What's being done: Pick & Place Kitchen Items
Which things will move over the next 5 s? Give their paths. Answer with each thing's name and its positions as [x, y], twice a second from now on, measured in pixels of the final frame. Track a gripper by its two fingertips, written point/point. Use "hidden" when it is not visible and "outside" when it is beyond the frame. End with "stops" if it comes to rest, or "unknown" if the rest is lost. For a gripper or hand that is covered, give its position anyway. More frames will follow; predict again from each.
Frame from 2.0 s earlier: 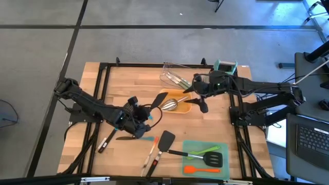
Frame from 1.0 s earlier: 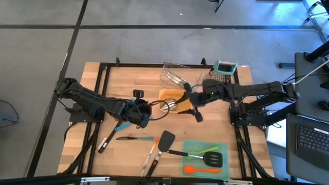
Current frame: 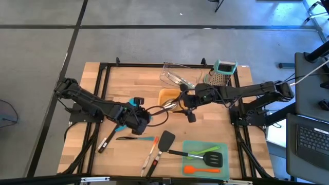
black solid turner with steel shaft: [162, 110] [166, 109] [167, 110] [167, 111] [165, 119] [165, 127] [167, 129] [166, 127] [166, 127] [166, 126] [162, 125]
robot's left gripper: [148, 113]/[148, 115] [152, 110]/[152, 112] [156, 109]/[156, 111] [158, 111]/[158, 114] [148, 108]/[148, 116] [147, 107]/[145, 115] [152, 117]/[150, 124] [152, 116]/[150, 124] [154, 118]/[152, 125] [155, 119]/[153, 125] [151, 123]/[151, 125]
robot's right gripper: [172, 113]/[170, 104] [171, 114]/[169, 105] [170, 113]/[168, 105] [170, 111]/[170, 111] [174, 119]/[174, 119] [179, 132]/[179, 131] [181, 131]/[181, 131] [181, 129]/[181, 129] [182, 130]/[181, 129] [182, 129]/[182, 129] [181, 127]/[180, 126]

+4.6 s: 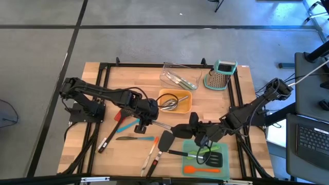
black solid turner with steel shaft: [166, 126] [162, 124] [159, 121] [158, 116] [160, 114] [165, 112] [171, 113] [175, 116] [178, 125] [184, 139] [196, 159]
robot's left gripper: [153, 120]/[152, 124] [150, 122]/[150, 125] [145, 121]/[144, 123] [142, 114]/[142, 116] [145, 112]/[145, 115] [150, 109]/[150, 111] [155, 112]/[155, 114] [155, 115]/[154, 119] [159, 113]/[158, 123] [171, 109]/[170, 120] [183, 124]/[182, 135]
robot's right gripper: [182, 129]/[182, 129] [181, 123]/[180, 121] [181, 120]/[182, 111] [181, 106]/[184, 97] [168, 110]/[170, 101] [164, 115]/[165, 107] [165, 115]/[165, 109] [167, 116]/[167, 114] [170, 126]/[170, 124] [184, 140]/[184, 138] [195, 163]/[195, 160]

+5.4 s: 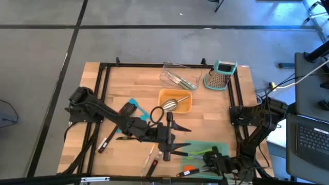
black solid turner with steel shaft: [206, 170] [211, 173] [198, 162] [197, 160] [198, 161] stops
robot's left gripper: [191, 132]/[191, 144] [195, 132]/[196, 144] [189, 149]/[189, 161] [184, 159]/[183, 172] [186, 156]/[185, 169] [187, 154]/[186, 167] [187, 154]/[186, 166] [186, 156]/[185, 168] [180, 144]/[182, 155] [179, 146]/[181, 158] [174, 146]/[177, 158]
robot's right gripper: [203, 170]/[202, 168] [201, 175]/[200, 172] [189, 161]/[189, 158] [190, 162]/[190, 159] [192, 163]/[192, 160] [194, 164]/[194, 162] [195, 168]/[195, 160] [196, 170]/[196, 161] [208, 167]/[205, 157] [216, 143]/[212, 132] [204, 161]/[196, 154]

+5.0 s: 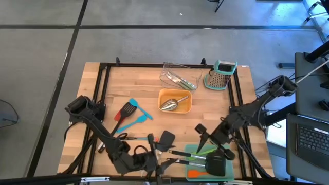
robot's left gripper: [175, 147]/[178, 159] [159, 138]/[164, 147] [150, 125]/[155, 131] [144, 111]/[149, 116] [135, 105]/[139, 109] [143, 101]/[146, 105] [148, 102]/[149, 106] [140, 107]/[141, 112] [139, 106]/[138, 111] [139, 109]/[139, 112] [141, 112]/[141, 112]
robot's right gripper: [204, 161]/[197, 153] [187, 138]/[183, 131] [189, 139]/[185, 132] [187, 133]/[184, 126] [183, 121]/[181, 114] [184, 118]/[181, 110] [186, 119]/[183, 112] [184, 116]/[181, 109] [184, 116]/[180, 110] [182, 115]/[179, 108] [182, 114]/[179, 107]

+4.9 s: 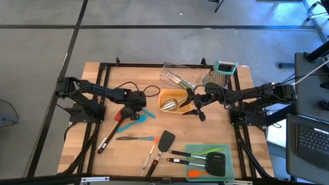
black slotted fork spatula: [117, 127] [116, 129] [116, 129] [116, 130] [116, 130] [116, 130] [116, 130] [115, 130] [115, 132] [114, 134] [114, 135]
robot's left gripper: [141, 111]/[141, 112] [143, 110]/[143, 110] [139, 105]/[139, 107] [135, 103]/[136, 111] [134, 108]/[135, 113] [135, 110]/[136, 113] [136, 112]/[136, 113] [136, 113]/[136, 114] [136, 115]/[136, 116] stops
robot's right gripper: [182, 114]/[179, 107] [182, 114]/[179, 107] [182, 114]/[179, 108] [179, 114]/[177, 108] [179, 116]/[176, 109] [177, 116]/[174, 110] [169, 122]/[166, 116] [155, 117]/[154, 111] [153, 115]/[152, 109] [150, 120]/[150, 113] [148, 119]/[148, 112]

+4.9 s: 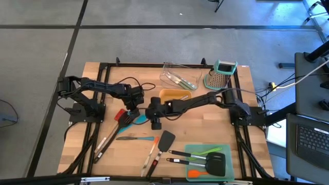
blue silicone spoon: [143, 109] [143, 109] [143, 109] [144, 110] [144, 110] [145, 114] [147, 119] [157, 126] [166, 134] [173, 138] [174, 137]
orange plastic container: [176, 101] [179, 102] [181, 103] [183, 104] stops
metal scoop: [174, 104] hidden hidden hidden [181, 106] stops
robot's left gripper: [136, 116]/[136, 117] [136, 116]/[136, 117] [136, 116]/[136, 117] [138, 116]/[138, 117] [138, 113]/[137, 115] [138, 114]/[138, 114] [141, 118]/[141, 119] [144, 115]/[144, 116] [157, 130]/[157, 131] [165, 139]/[164, 140] [166, 137]/[166, 138]
robot's right gripper: [148, 118]/[148, 111] [150, 118]/[150, 112] [151, 117]/[151, 112] [152, 116]/[153, 116] [153, 117]/[153, 116] [155, 119]/[156, 114] [165, 131]/[163, 122] [176, 139]/[174, 130] [189, 145]/[190, 135] [198, 151]/[195, 140] [188, 123]/[188, 113]

